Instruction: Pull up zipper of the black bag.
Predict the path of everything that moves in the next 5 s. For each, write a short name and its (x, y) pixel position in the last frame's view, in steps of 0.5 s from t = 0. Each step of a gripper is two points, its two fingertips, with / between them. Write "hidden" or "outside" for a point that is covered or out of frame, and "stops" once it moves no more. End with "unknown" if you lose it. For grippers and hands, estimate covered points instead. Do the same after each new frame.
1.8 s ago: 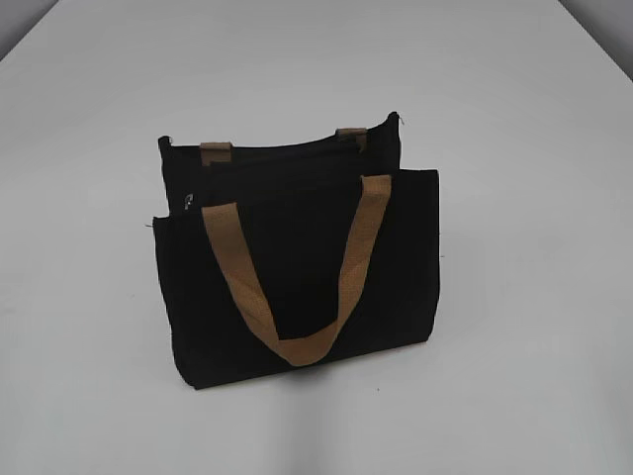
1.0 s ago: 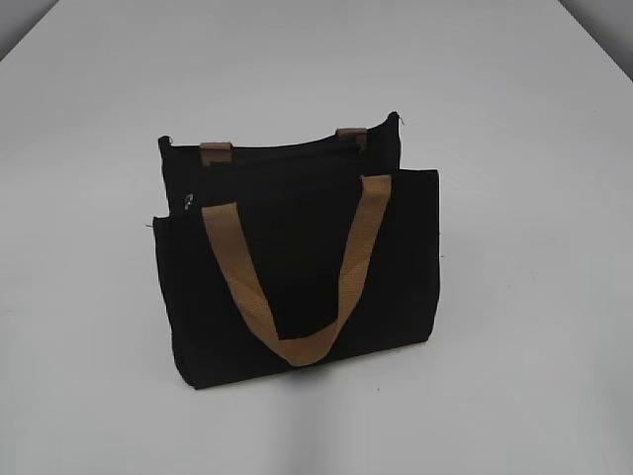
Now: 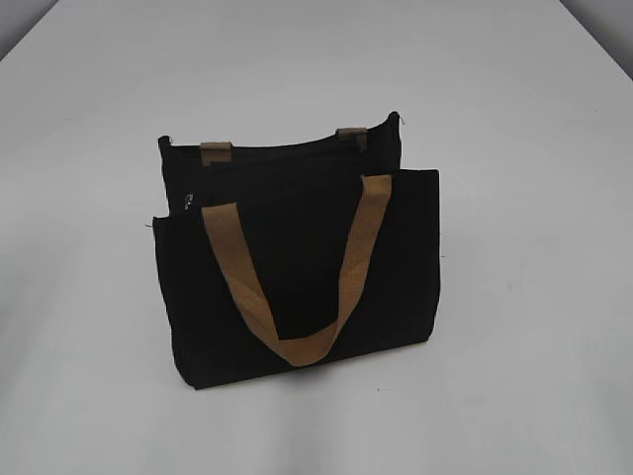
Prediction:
black bag with brown handles: (298, 253) (298, 253) (298, 253) (298, 253) (300, 252) (306, 251) stops
robot's left gripper: outside outside (109, 263)/(129, 273) (160, 312)/(187, 328) (172, 295)/(199, 311) (197, 248)/(223, 265) (218, 254)/(219, 254) (170, 235)/(170, 235) (126, 205)/(126, 205) (127, 166)/(127, 166) (124, 178)/(124, 178)
robot's right gripper: outside outside outside outside outside outside outside (626, 313)/outside (437, 226)/(465, 176) (202, 162)/(229, 109) (151, 142)/(169, 103)

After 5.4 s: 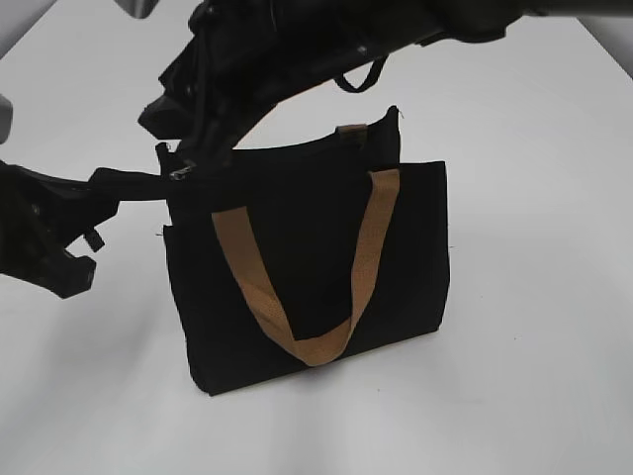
black bag with brown handles: (305, 253) (305, 254) (306, 257) (304, 258) (298, 259) (302, 258) (308, 261) (294, 271) (287, 281) (288, 279) (287, 268)
robot's left gripper: (115, 200)/(115, 200) (116, 196)/(116, 196) (118, 196)/(118, 196) (126, 174)/(126, 174) (132, 159)/(132, 159) (112, 202)/(112, 202) (117, 192)/(117, 192) (75, 189)/(76, 189) (37, 235)/(38, 234) (44, 229)/(46, 228) (68, 169)/(69, 168)
robot's right gripper: (154, 124)/(172, 90) (184, 182)/(194, 148) (210, 201)/(210, 166) (192, 203)/(186, 168) (172, 196)/(171, 192) (202, 168)/(201, 165) (234, 166)/(234, 163) (229, 170)/(229, 167) (227, 179)/(227, 177) (227, 164)/(227, 162) (241, 122)/(241, 120)

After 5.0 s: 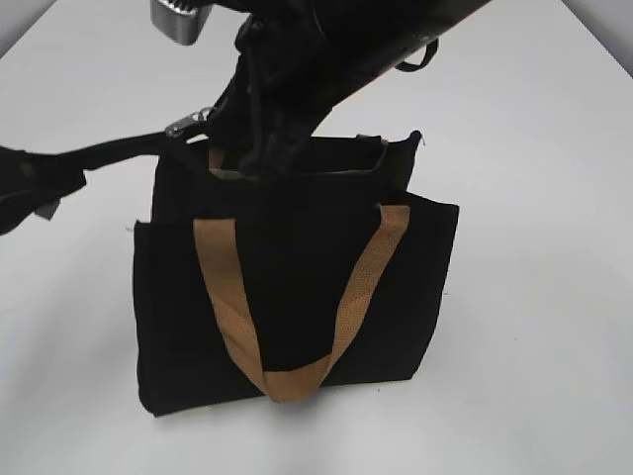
black bag with brown handles: (289, 272) (276, 257) (270, 258) stops
robot's left gripper: (68, 183)/(69, 183) (100, 167)/(102, 167) (71, 142)/(72, 142) (44, 144)/(45, 144) (44, 144)/(45, 144) (44, 144)/(45, 144) (45, 145)/(45, 145) (45, 155)/(46, 155) (45, 153)/(46, 153) (45, 153)/(46, 153) (45, 159)/(46, 159)
robot's right gripper: (238, 130)/(239, 128) (256, 131)/(257, 129) (254, 146)/(268, 112) (203, 107)/(212, 78) (193, 143)/(195, 116) (174, 167)/(174, 139) (155, 169)/(154, 139) (149, 139)/(149, 108) (153, 164)/(153, 135) (155, 161)/(155, 160) (173, 131)/(173, 131)

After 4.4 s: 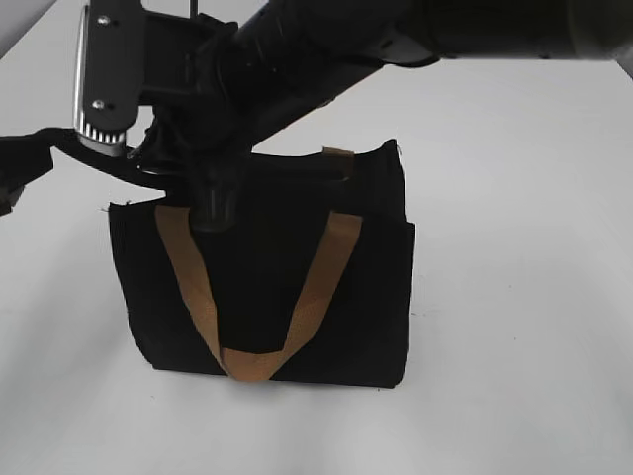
robot's left gripper: (45, 153)/(46, 153) (45, 158)/(46, 158) (45, 158)/(46, 158) (45, 157)/(46, 157) (45, 154)/(46, 154) (45, 153)/(46, 153) (45, 153)/(46, 153) (45, 161)/(46, 161) (52, 118)/(52, 118) (65, 107)/(66, 107) (66, 108)/(66, 108)
robot's right gripper: (155, 162)/(155, 157) (163, 133)/(163, 133) (175, 132)/(175, 123) (166, 147)/(168, 116) (168, 156)/(169, 127) (161, 168)/(162, 140) (156, 161)/(156, 161) (194, 120)/(194, 120) (196, 139)/(193, 106) (195, 147)/(191, 113) (180, 133)/(182, 100)

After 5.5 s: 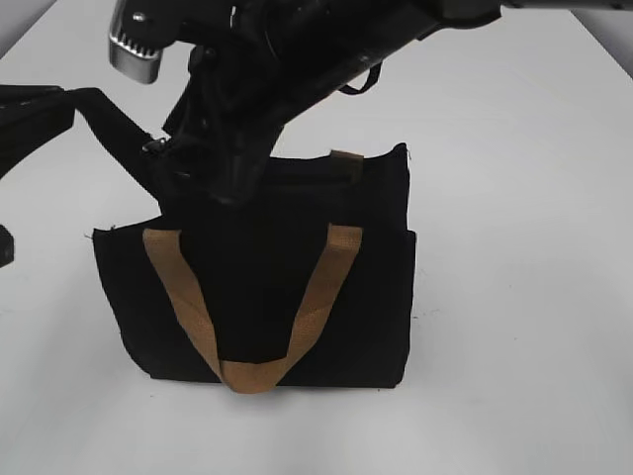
robot's right gripper: (172, 156)/(176, 132) (173, 149)/(174, 145) (173, 150)/(175, 138) (172, 142)/(174, 132) (191, 144)/(191, 144) (199, 135)/(199, 128) (175, 145)/(180, 118) (173, 156)/(177, 129) (175, 157)/(179, 130) (177, 147)/(177, 147) (204, 124)/(204, 124)

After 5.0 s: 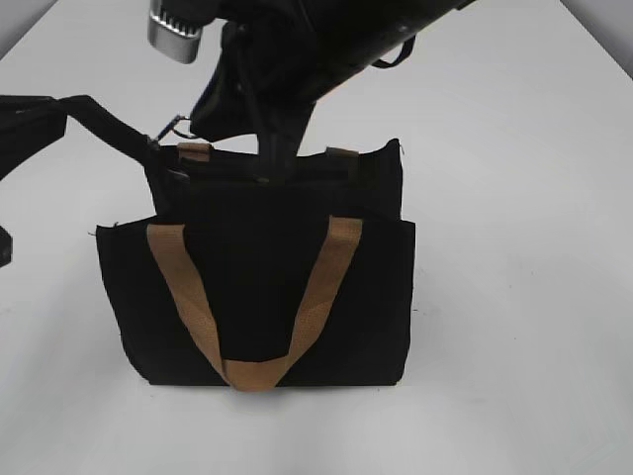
black bag with brown handles: (260, 266) (265, 266) (269, 268) (251, 274) stops
robot's left gripper: (60, 117)/(60, 117) (44, 145)/(45, 146) (23, 206)/(24, 206) (3, 253)/(3, 253) (3, 193)/(3, 194) (4, 167)/(4, 167) (4, 164)/(5, 164) (4, 162)/(5, 162) (7, 156)/(7, 156) (7, 156)/(7, 156) (26, 171)/(26, 171)
robot's right gripper: (204, 124)/(204, 124) (250, 168)/(250, 168) (269, 168)/(269, 168) (336, 172)/(336, 172) (216, 155)/(219, 125) (193, 159)/(193, 125) (200, 183)/(199, 154) (204, 192)/(200, 165) (194, 196)/(182, 170) (197, 194)/(177, 171) (184, 182)/(184, 182)

